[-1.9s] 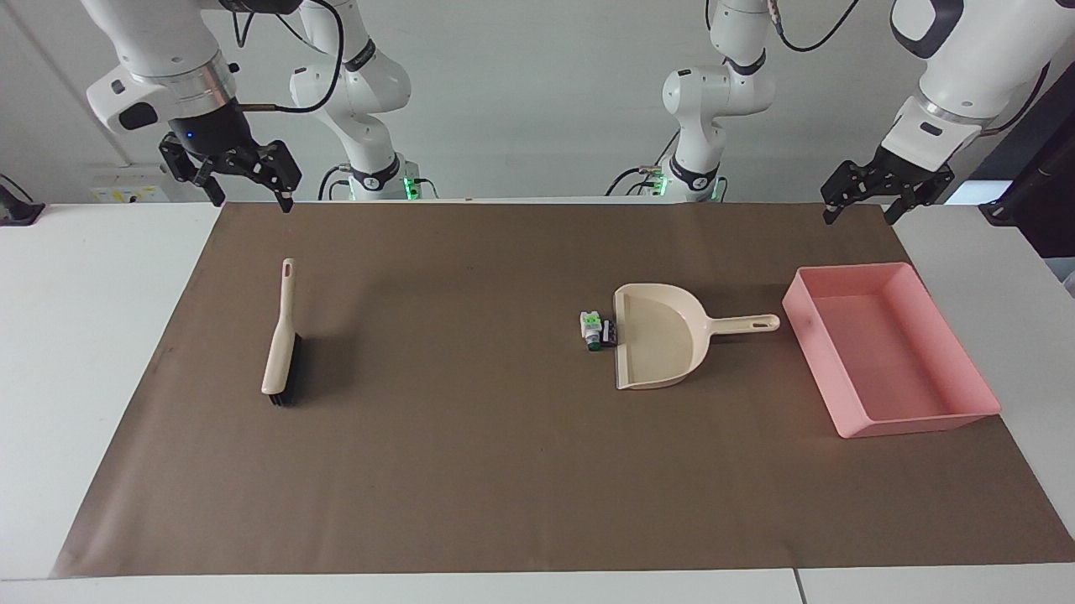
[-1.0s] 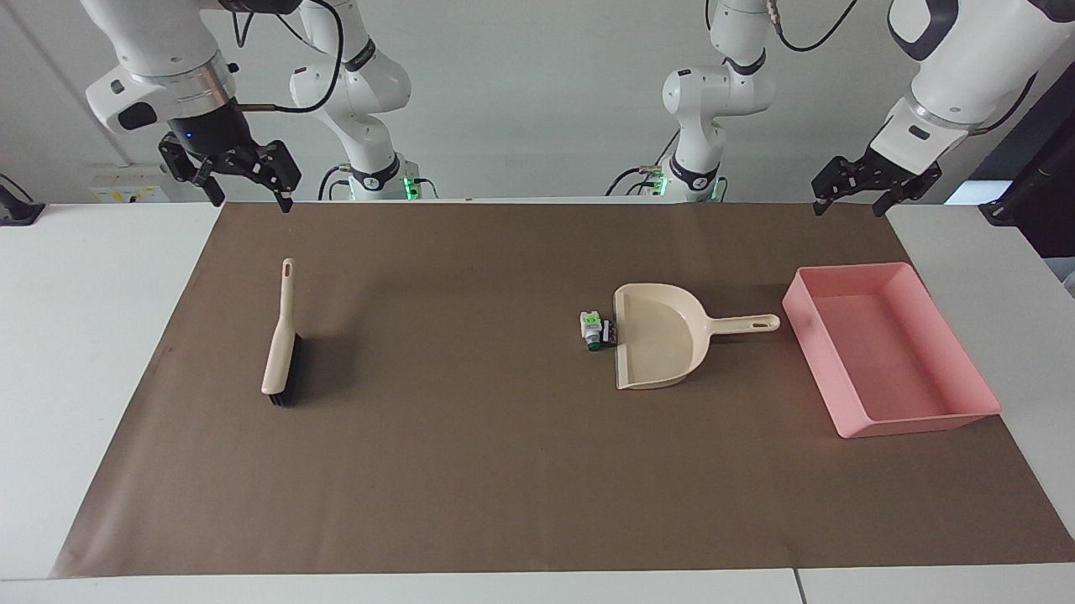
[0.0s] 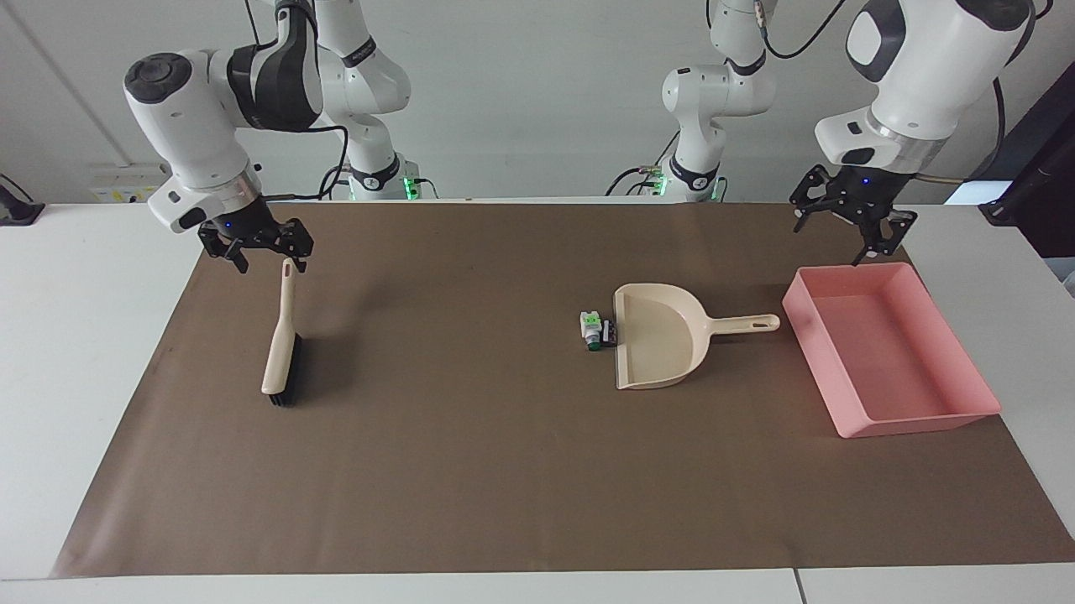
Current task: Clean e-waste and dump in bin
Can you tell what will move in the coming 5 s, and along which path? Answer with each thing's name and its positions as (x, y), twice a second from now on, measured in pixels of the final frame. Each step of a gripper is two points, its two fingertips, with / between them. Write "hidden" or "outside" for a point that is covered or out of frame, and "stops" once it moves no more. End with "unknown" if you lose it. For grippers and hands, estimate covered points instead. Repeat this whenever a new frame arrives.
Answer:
beige hand brush: (282, 344) (282, 344) (282, 344) (282, 344) (285, 344) (298, 342) (400, 329) (486, 312) (513, 309) (539, 314) (565, 315)
robot's left gripper: (804, 227)/(859, 257) (769, 268)/(799, 304) (718, 289)/(722, 328) (736, 290)/(741, 330) (731, 299)/(741, 337) (719, 304)/(731, 340) (724, 310)/(733, 340) (726, 323)/(729, 335) (737, 318)/(741, 331) (734, 309)/(736, 323) (728, 307)/(730, 321)
robot's right gripper: (246, 270)/(301, 269) (250, 295)/(298, 293) (266, 299)/(312, 296) (274, 302)/(310, 300) (288, 304)/(300, 303) (301, 299)/(314, 299) (394, 286)/(407, 286) (480, 270)/(492, 269) (505, 268)/(517, 267) (525, 267)/(537, 265) (552, 281)/(564, 279)

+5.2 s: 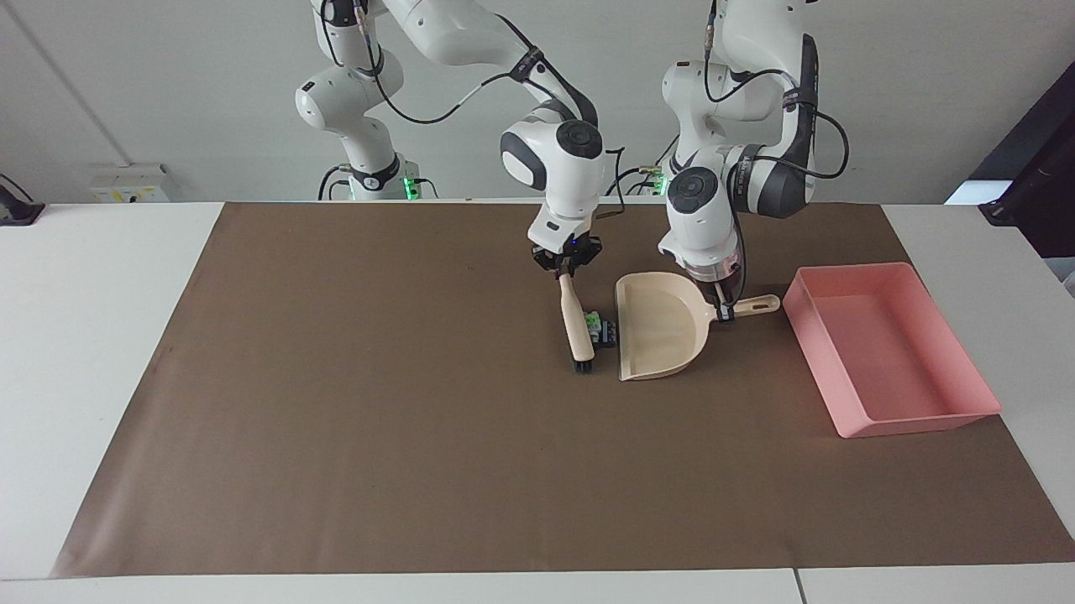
beige hand brush: (574, 315) (635, 304) (653, 304) (646, 274) (571, 250) (417, 286) (314, 322) (283, 338) stops
beige dustpan: (670, 322) (670, 322) (669, 329) (670, 332) (679, 318) (768, 291) (879, 284) (923, 303) (931, 321) (935, 321) (936, 302)
green and white electronic part: (593, 329) (667, 316) (675, 322) (678, 325) (686, 313) (776, 287) (884, 275) (929, 288) (927, 310) (889, 352) (865, 388)
black electronic part: (610, 332) (682, 342) (685, 349) (689, 352) (698, 342) (791, 316) (910, 305) (958, 319) (962, 332) hidden hidden
robot's left gripper: (727, 307)/(730, 320) (726, 306)/(729, 319) (724, 316)/(727, 328) (729, 321)/(733, 333) (735, 310)/(739, 323) (840, 280)/(847, 294) (954, 259)/(967, 271) (1007, 269)/(1018, 283) (1010, 282)/(1022, 296) (1013, 273)/(1025, 288) (1037, 242)/(1051, 256)
robot's right gripper: (559, 277)/(570, 276) (610, 266)/(621, 262) (634, 257)/(645, 252) (626, 239)/(638, 234) (555, 203)/(568, 199) (407, 231)/(422, 230) (310, 271)/(324, 270) (278, 294)/(292, 293) (274, 299)/(286, 298) (277, 302)/(289, 301) (276, 303)/(294, 302)

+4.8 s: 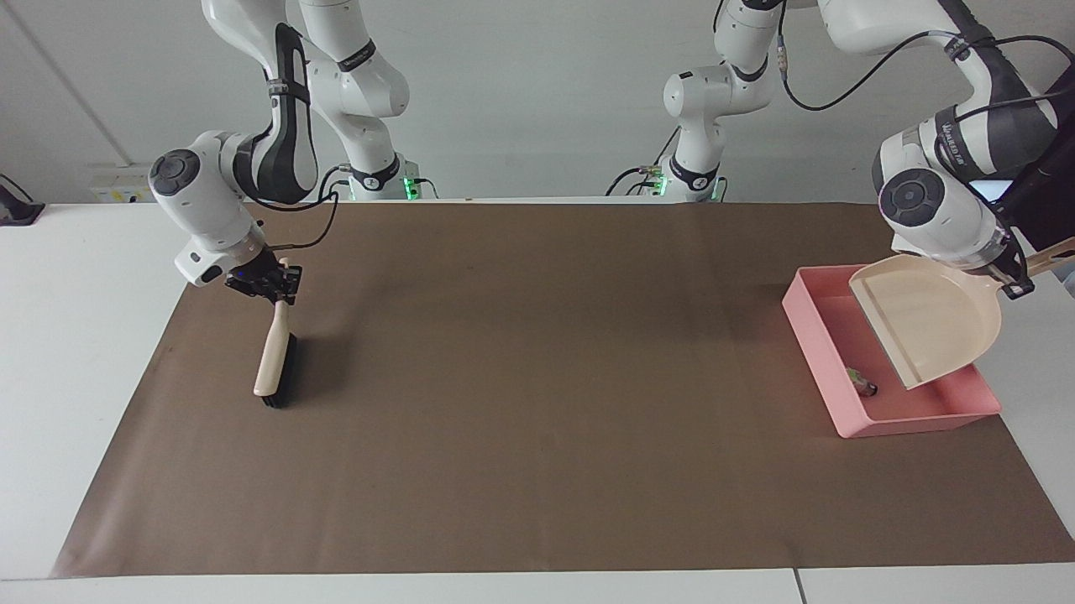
beige dustpan: (936, 315) (933, 289) (801, 304) (707, 317) (689, 324) (679, 327) stops
robot's left gripper: (1018, 262)/(1030, 277) (1007, 233)/(1022, 247) (850, 274)/(857, 288) (767, 297)/(771, 310) (749, 307)/(753, 320) (737, 312)/(740, 324) (737, 311)/(741, 325) (745, 272)/(776, 299) (753, 269)/(800, 282) (806, 269)/(859, 269) (858, 228)/(914, 225)
robot's right gripper: (278, 303)/(291, 303) (267, 303)/(303, 300) (271, 300)/(320, 297) (298, 290)/(351, 289) (225, 213)/(287, 216) (196, 196)/(257, 202) (195, 196)/(255, 203) (190, 196)/(250, 203) (191, 196)/(254, 203) stops

